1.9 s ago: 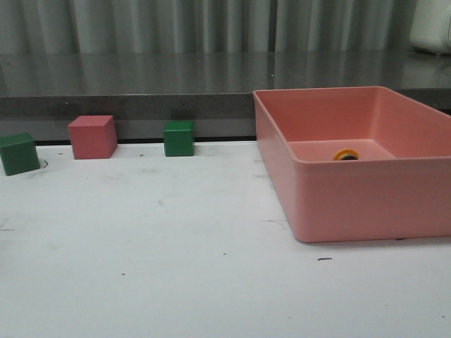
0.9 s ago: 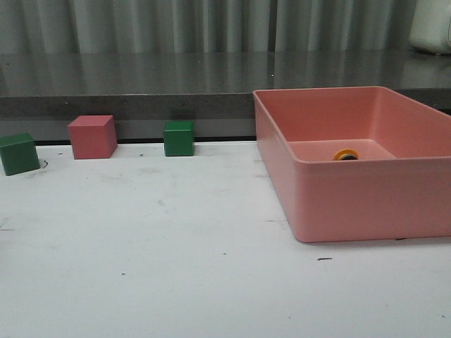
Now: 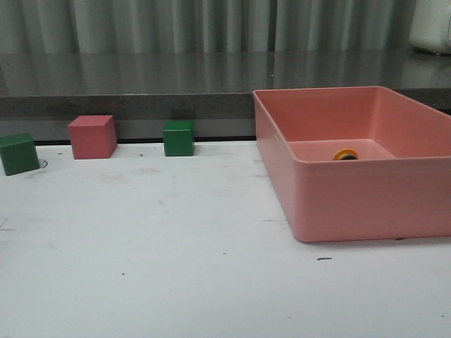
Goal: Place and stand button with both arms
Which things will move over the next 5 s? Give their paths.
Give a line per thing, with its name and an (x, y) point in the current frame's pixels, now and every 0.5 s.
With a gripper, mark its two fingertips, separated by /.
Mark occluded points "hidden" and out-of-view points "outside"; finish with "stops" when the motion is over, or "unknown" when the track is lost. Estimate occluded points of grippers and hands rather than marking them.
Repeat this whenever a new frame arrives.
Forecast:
yellow-capped push button: (354, 173) (354, 173) (354, 173) (354, 173) (354, 173) (361, 152) (374, 117) (281, 105) (167, 133) (159, 189) (155, 206)
robot's right gripper: outside outside outside (368, 69)/(425, 74) (338, 148)/(386, 154) (340, 184)/(378, 188) (350, 144)/(379, 148) (277, 88)/(307, 92) (134, 152)/(167, 154) (137, 218)/(168, 219) (127, 189)/(172, 192)

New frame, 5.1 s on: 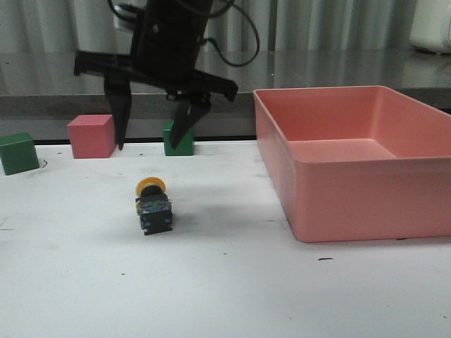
robot's left gripper: outside outside outside outside outside outside outside outside/(51, 13) (99, 125)/(149, 115) (124, 190)/(173, 179) (130, 214)/(177, 203)
robot's right gripper: (122, 149)/(166, 154) (227, 30)/(227, 30) outside outside outside outside stops

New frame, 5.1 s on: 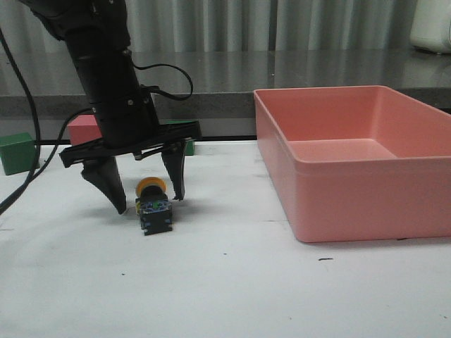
yellow-capped push button: (154, 206) (147, 209) (125, 149) (119, 124) (130, 125) (114, 149) (116, 173) (117, 185) (116, 190) (116, 193) (116, 194)
robot's left gripper: (132, 215)/(176, 205) (138, 215)/(164, 210) (116, 149)/(141, 148) (114, 124)/(137, 124) (127, 126)/(148, 129) (114, 151)/(133, 155) (116, 177)/(135, 182) (117, 191)/(136, 195) (115, 191)/(138, 196) (110, 179)/(143, 186) (90, 105)/(126, 107)

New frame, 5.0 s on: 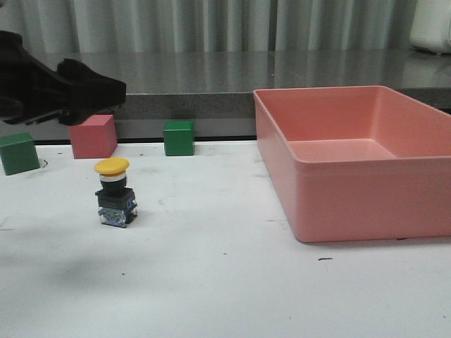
robot's left gripper: (88, 103)/(124, 105) outside outside outside outside outside outside outside outside stops

